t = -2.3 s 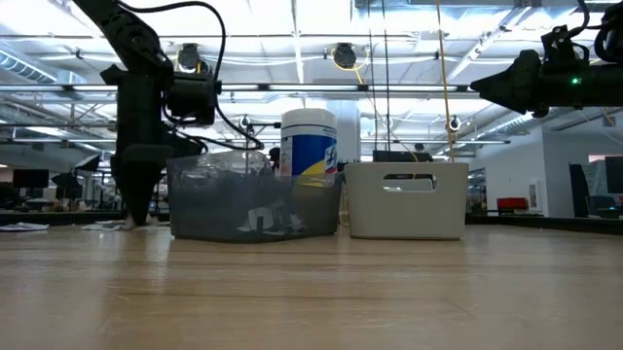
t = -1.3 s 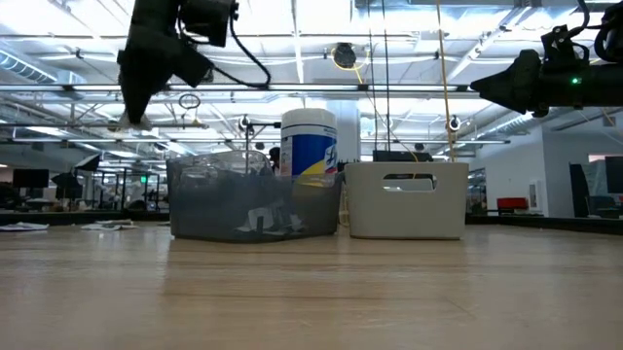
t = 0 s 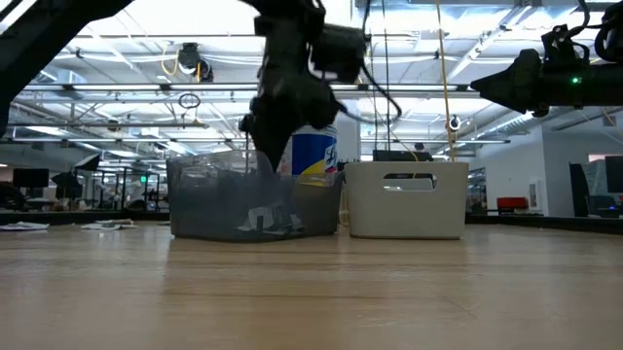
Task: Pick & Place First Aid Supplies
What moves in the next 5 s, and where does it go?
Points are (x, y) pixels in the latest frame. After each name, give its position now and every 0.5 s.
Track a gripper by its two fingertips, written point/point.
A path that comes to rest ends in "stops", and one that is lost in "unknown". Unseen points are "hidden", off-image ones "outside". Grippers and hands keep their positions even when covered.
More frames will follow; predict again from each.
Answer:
white first aid packet: (270, 173) (270, 187) (270, 201) stops
white first aid packet: (107, 227) (107, 227) (107, 227) (107, 227) (107, 227) (107, 227) (107, 227) (107, 227) (109, 222) (110, 221) (110, 185)
robot's left gripper: (264, 174)/(264, 174) (264, 209)/(266, 208) (260, 181)/(283, 172) (229, 161)/(260, 157) (184, 160)/(212, 154) (114, 168)/(139, 163) (105, 201)/(129, 200) (109, 228)/(132, 232) (113, 233)/(123, 234) (119, 233)/(119, 233) (106, 191)/(107, 191)

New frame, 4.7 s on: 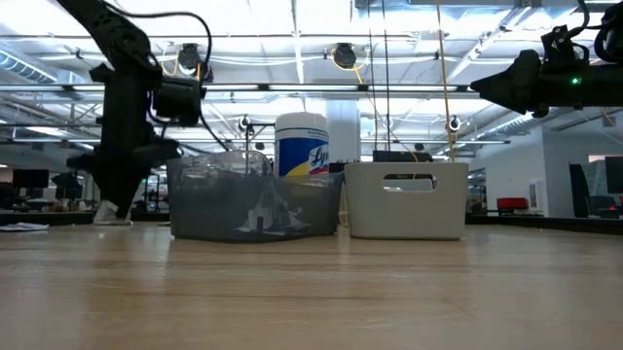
white first aid packet: (111, 215) (110, 166) (134, 131) (207, 120) (260, 130) (257, 185) (260, 196) (263, 205) stops
robot's left gripper: (118, 221)/(119, 221) (107, 169)/(108, 169) (126, 139)/(127, 139) (212, 128)/(213, 128) (264, 137)/(265, 137) (265, 187)/(266, 187) (267, 189)/(281, 185) (261, 178)/(289, 165) (224, 135)/(264, 127) (185, 141)/(227, 133) (92, 167)/(131, 166)

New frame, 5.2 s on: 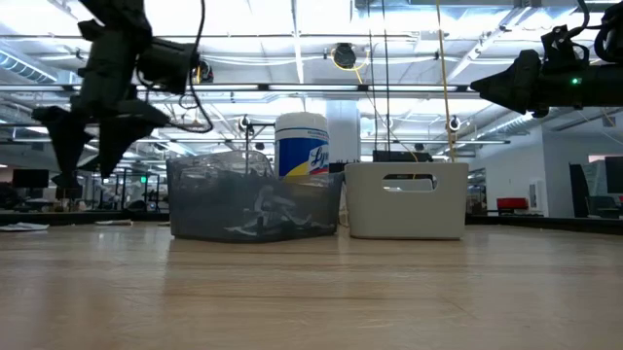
white first aid packet: (23, 227) (23, 227) (23, 227) (23, 227) (23, 227) (25, 227) (32, 224) (75, 205) (94, 139) (109, 108) (183, 103)
robot's left gripper: (63, 177)/(100, 178) (45, 190)/(84, 192) (37, 199)/(78, 209) (21, 215)/(64, 228) (25, 235)/(72, 241) (32, 239)/(70, 240) (53, 239)/(54, 239) (84, 210)/(84, 210) (101, 137)/(101, 137) (111, 116)/(111, 116) (192, 109)/(192, 109)

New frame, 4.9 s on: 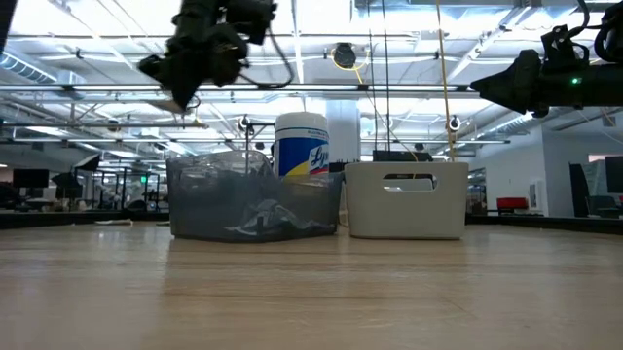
white first aid packet: (166, 105) (248, 93) (259, 124) (261, 182) (265, 197) (265, 209) stops
robot's left gripper: (175, 110)/(175, 110) (257, 97)/(257, 97) (270, 127)/(270, 127) (266, 187)/(266, 187) (260, 190)/(280, 185) (255, 152)/(291, 138) (230, 144)/(258, 129) (167, 157)/(196, 150) (130, 165)/(163, 161) (116, 172)/(150, 170) (106, 206)/(138, 205)

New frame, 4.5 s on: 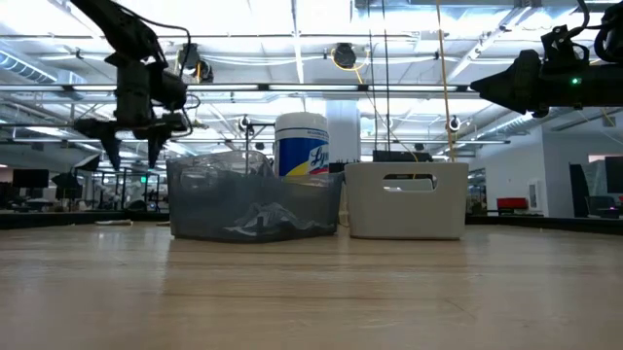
white first aid packet: (114, 223) (114, 223) (114, 223) (115, 221) (117, 216) (123, 190) (103, 154) (138, 147) (197, 135) (255, 123) (264, 163)
robot's left gripper: (116, 172)/(150, 170) (106, 206)/(138, 205) (96, 224)/(129, 227) (104, 229)/(127, 230) (125, 229)/(125, 229) (130, 193)/(130, 193) (90, 153)/(90, 153) (132, 152)/(132, 152) (202, 131)/(202, 131) (256, 115)/(256, 115) (257, 166)/(257, 166)

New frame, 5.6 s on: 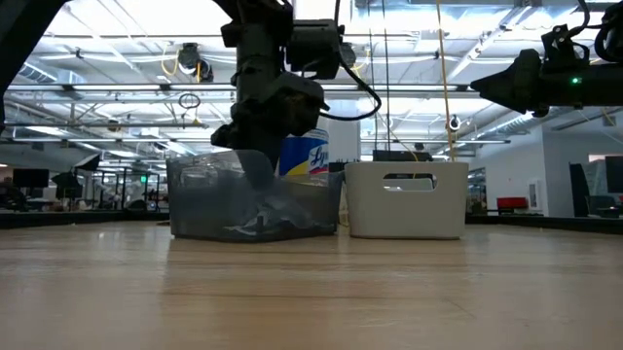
white first aid packet: (272, 196) (277, 208) stops
white first aid packet: (171, 224) (171, 224) (171, 224) (171, 224) (171, 224) (171, 224) (172, 224) (174, 223) (173, 210) (166, 182) (160, 153)
robot's left gripper: (256, 188)/(264, 185) (248, 174)/(274, 155) (231, 135)/(252, 113) (201, 135)/(205, 118) (171, 176)/(173, 176) (177, 198)/(183, 194) (171, 221)/(177, 221) (169, 230)/(173, 231) (171, 226)/(171, 226) (160, 187)/(160, 187) (163, 149)/(163, 149)

